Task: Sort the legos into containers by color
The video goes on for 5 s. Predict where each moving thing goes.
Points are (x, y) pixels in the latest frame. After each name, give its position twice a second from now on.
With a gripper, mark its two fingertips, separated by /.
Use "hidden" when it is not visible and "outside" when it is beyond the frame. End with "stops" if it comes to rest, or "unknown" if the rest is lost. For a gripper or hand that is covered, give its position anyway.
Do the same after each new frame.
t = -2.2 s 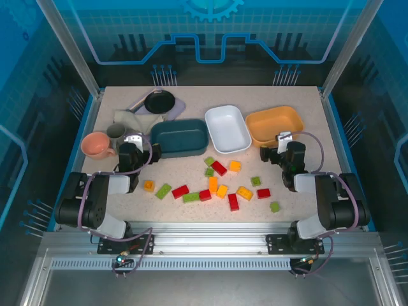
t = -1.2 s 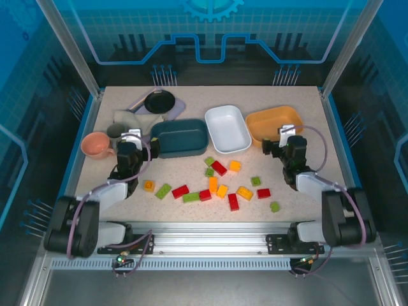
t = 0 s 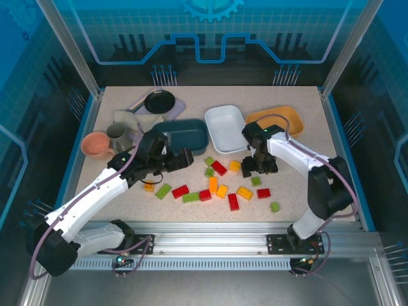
small green square lego: (256, 181) (257, 181) (260, 172) (271, 133) (268, 130) (267, 129) (267, 129) hidden hidden hidden hidden
small orange printed lego: (149, 185) (149, 185) (149, 185) (149, 185) (149, 185) (149, 185) (149, 185) (154, 176) (161, 159) (168, 142) hidden
robot's left gripper: (169, 164)/(190, 158) (184, 167)/(202, 162) (188, 168)/(206, 163) (207, 139)/(225, 133) (199, 141)/(217, 133) (141, 180)/(161, 168) (139, 188)/(159, 183) (145, 187)/(155, 185) (150, 166)/(157, 164) (166, 138)/(172, 136) (163, 138)/(179, 135)
robot's right gripper: (249, 176)/(266, 173) (249, 181)/(262, 180) (254, 181)/(261, 181) (266, 129)/(272, 130) (261, 128)/(273, 130) (225, 154)/(240, 148) (218, 168)/(232, 162) (213, 171)/(227, 165) (217, 158)/(231, 155) (224, 139)/(239, 139) (261, 168)/(277, 174)

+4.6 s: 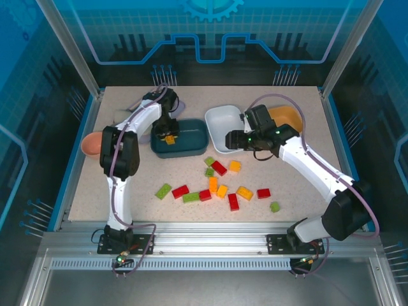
short red lego: (263, 193) (263, 193) (263, 193) (254, 172) (245, 152) (236, 134) (227, 129) stops
small green rounded lego: (275, 207) (275, 207) (275, 207) (275, 207) (275, 207) (275, 207) (275, 207) (274, 206) (274, 205) (273, 205) (277, 147)
robot's left gripper: (166, 139)/(174, 138) (166, 136)/(184, 133) (198, 159)/(215, 158) (205, 161)/(222, 160) (205, 159)/(222, 158) (187, 135)/(204, 128) (185, 143)/(202, 135) (213, 165)/(229, 166) (223, 173)/(238, 177) (224, 172)/(239, 176) (215, 145)/(230, 143)
robot's right gripper: (229, 142)/(244, 143) (265, 172)/(280, 180) (260, 184)/(270, 196) (258, 189)/(265, 200) (261, 181)/(265, 186) (231, 132)/(237, 135) (223, 130)/(235, 134) (268, 178)/(282, 191) (269, 201)/(279, 215) (272, 203)/(276, 209) (273, 136)/(278, 141)

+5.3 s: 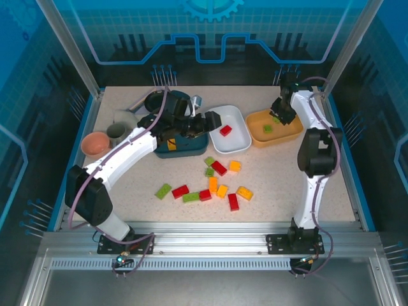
small green rounded lego: (277, 119) (279, 128) stops
long orange lego: (213, 185) (213, 185) (213, 185) (213, 185) (212, 185) (210, 169) (196, 150) (186, 139) stops
robot's left gripper: (206, 130)/(221, 124) (205, 129)/(220, 122) (200, 157)/(217, 152) (204, 183)/(219, 181) (208, 185)/(217, 184) (208, 173)/(215, 173) (182, 129)/(188, 126) (180, 139)/(189, 136) (180, 137)/(197, 132) (173, 172)/(190, 167) (172, 174)/(189, 169)
robot's right gripper: (275, 118)/(280, 122) (272, 122)/(282, 129) (245, 134)/(259, 138) (244, 170)/(259, 171) (244, 172)/(258, 173) (243, 168)/(257, 168) (224, 151)/(236, 150) (220, 155)/(234, 153) (229, 191)/(241, 185) (229, 207)/(242, 203) (232, 203)/(238, 201)

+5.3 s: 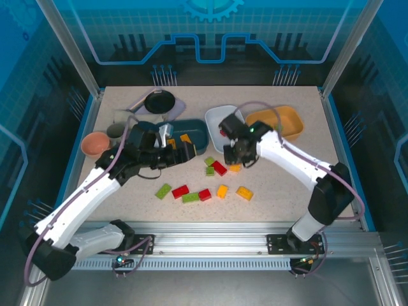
short orange lego: (222, 191) (222, 191) (222, 191) (222, 191) (222, 191) (221, 190) (214, 176) (203, 153) (194, 134) stops
robot's left gripper: (178, 158)/(194, 152) (183, 140)/(200, 133) (178, 149)/(196, 141) (186, 166)/(202, 159) (211, 188)/(228, 191) (217, 191)/(226, 194) (207, 166)/(214, 167) (193, 132)/(199, 131) (183, 133)/(198, 128) (134, 159)/(151, 147) (112, 175)/(127, 158)
robot's right gripper: (230, 161)/(237, 161) (232, 136)/(238, 136) (225, 137)/(238, 139) (234, 150)/(247, 148) (252, 179)/(267, 177) (252, 183)/(266, 181) (248, 181)/(262, 179) (228, 162)/(241, 161) (211, 171)/(224, 164) (173, 192)/(185, 175) (157, 198)/(170, 180)

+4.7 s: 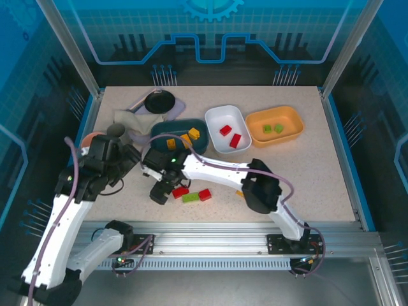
long green lego: hidden (163, 191) hidden hidden hidden hidden (278, 120) (277, 124) stops
orange square lego: hidden (235, 166) (235, 166) hidden hidden (235, 166) (235, 166) (235, 166) (235, 166) (231, 163) (213, 147)
robot's left gripper: (119, 170)/(134, 155) (109, 175)/(124, 158) (109, 175)/(124, 159) (112, 176)/(127, 159) (147, 163)/(160, 150) (186, 146)/(201, 137) (202, 141)/(217, 132) (208, 155)/(224, 149) (229, 162)/(246, 164) (226, 162)/(242, 166) (231, 165)/(238, 167)
robot's right gripper: (160, 198)/(172, 178) (159, 198)/(171, 182) (162, 196)/(172, 184) (167, 191)/(176, 181) (202, 143)/(215, 138) (267, 115)/(280, 117) (271, 119)/(286, 122) (265, 108)/(282, 111) (264, 160)/(282, 166) (264, 174)/(281, 180) (263, 175)/(279, 181)

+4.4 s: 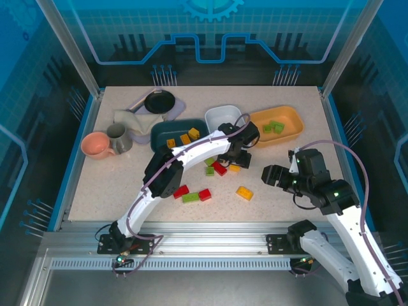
orange square lego: (235, 166) (216, 150) (198, 134) (185, 128) (178, 134) (172, 140) (172, 140) (172, 140) (172, 140) hidden hidden
long red lego: (180, 191) (180, 191) (180, 191) (180, 191) (180, 191) (180, 191) (180, 191) (180, 191) (186, 188) (222, 127) (222, 119)
robot's left gripper: (225, 162)/(242, 166) (229, 165)/(238, 168) (224, 150)/(232, 151) (175, 128)/(182, 126) (166, 131)/(177, 127) (153, 128)/(169, 119) (124, 157)/(141, 143) (116, 168)/(133, 153) (125, 167)/(141, 153) (166, 157)/(181, 147) (179, 147)/(196, 139)
robot's right gripper: (265, 174)/(281, 179) (263, 175)/(280, 181) (260, 176)/(276, 180) (227, 166)/(243, 165) (204, 167)/(220, 162) (181, 192)/(195, 176) (172, 194)/(191, 182) (174, 196)/(191, 188) (179, 190)/(193, 184) (215, 128)/(228, 128) (216, 118)/(230, 119)

